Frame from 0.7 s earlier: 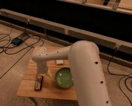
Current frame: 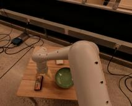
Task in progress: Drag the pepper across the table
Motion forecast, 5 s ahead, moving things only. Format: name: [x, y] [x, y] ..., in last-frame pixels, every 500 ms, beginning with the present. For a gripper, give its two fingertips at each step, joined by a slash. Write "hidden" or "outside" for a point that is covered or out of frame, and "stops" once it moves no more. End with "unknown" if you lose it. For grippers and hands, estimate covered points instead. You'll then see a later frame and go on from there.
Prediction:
robot's right gripper: [50, 80]/[36, 79] [50, 80]/[36, 79] [50, 80]/[36, 79] [50, 80]/[36, 79] [51, 74]/[38, 74] [50, 67]/[38, 67] [51, 63]/[40, 61] [50, 63]/[42, 58] [48, 63]/[45, 61] [45, 64]/[44, 63] [43, 65]/[42, 64]

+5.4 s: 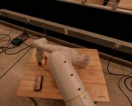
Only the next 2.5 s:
red pepper: [43, 61] [38, 61] [33, 62] [31, 62] [32, 61] [34, 61]
robot's right gripper: [40, 66]/[39, 66] [35, 68]/[34, 68] [31, 69]/[30, 69] [31, 70]/[27, 69] [36, 70]/[26, 67] [40, 67]/[29, 63]

